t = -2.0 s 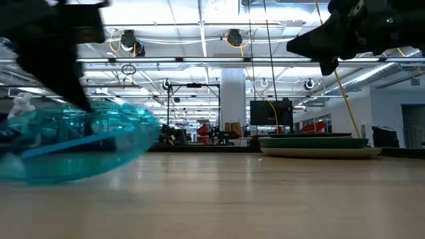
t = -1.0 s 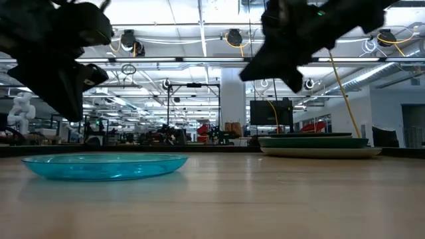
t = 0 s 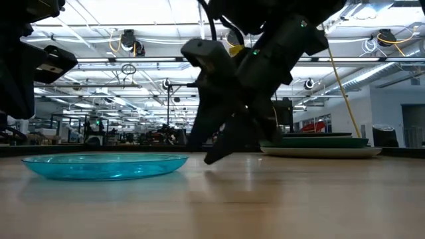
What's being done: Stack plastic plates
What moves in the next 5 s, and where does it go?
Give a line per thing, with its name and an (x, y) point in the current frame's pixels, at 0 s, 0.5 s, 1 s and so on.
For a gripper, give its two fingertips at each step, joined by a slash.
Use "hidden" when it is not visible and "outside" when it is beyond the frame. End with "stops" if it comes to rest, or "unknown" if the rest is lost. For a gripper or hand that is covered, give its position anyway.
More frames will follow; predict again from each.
translucent blue plastic plate: (105, 166) (105, 166) (97, 167) (103, 160) (108, 163) (127, 156) (201, 127) (248, 122) (295, 116) hidden hidden
robot's left gripper: (26, 117)/(19, 117) (8, 118)/(1, 117) outside (7, 127)/outside (9, 126)/(2, 126) (5, 125)/outside (9, 110)/(2, 110) (58, 84)/(53, 82) (101, 91)/(98, 89) (114, 94)/(112, 93) (140, 94)/(138, 94)
robot's right gripper: (189, 150)/(207, 163) (174, 135)/(190, 150) (159, 155)/(176, 169) (166, 161)/(173, 167) (170, 164)/(170, 164) (171, 152)/(171, 152) (224, 113)/(224, 113) (277, 96)/(277, 96) (305, 104)/(305, 104) (312, 106)/(318, 107) (283, 72)/(282, 76)

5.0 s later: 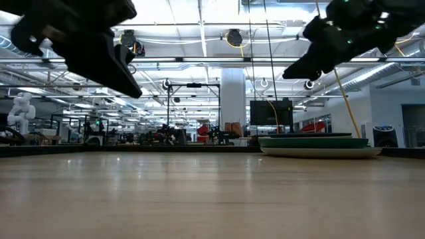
robot's left gripper: (140, 94)/(138, 94) (147, 77)/(146, 77) (125, 65)/(124, 65) (105, 43)/(105, 42) (103, 55)/(102, 54) (100, 73)/(99, 73) (102, 78)/(101, 77) stops
robot's right gripper: (283, 72)/(282, 76) (307, 63)/(304, 66) (324, 52)/(318, 55) (329, 47)/(324, 50) (332, 53)/(329, 55) (322, 76)/(321, 78) (321, 77)/(321, 79) (321, 78)/(321, 80) (321, 77)/(321, 79) (322, 76)/(322, 78) (323, 74)/(324, 77)

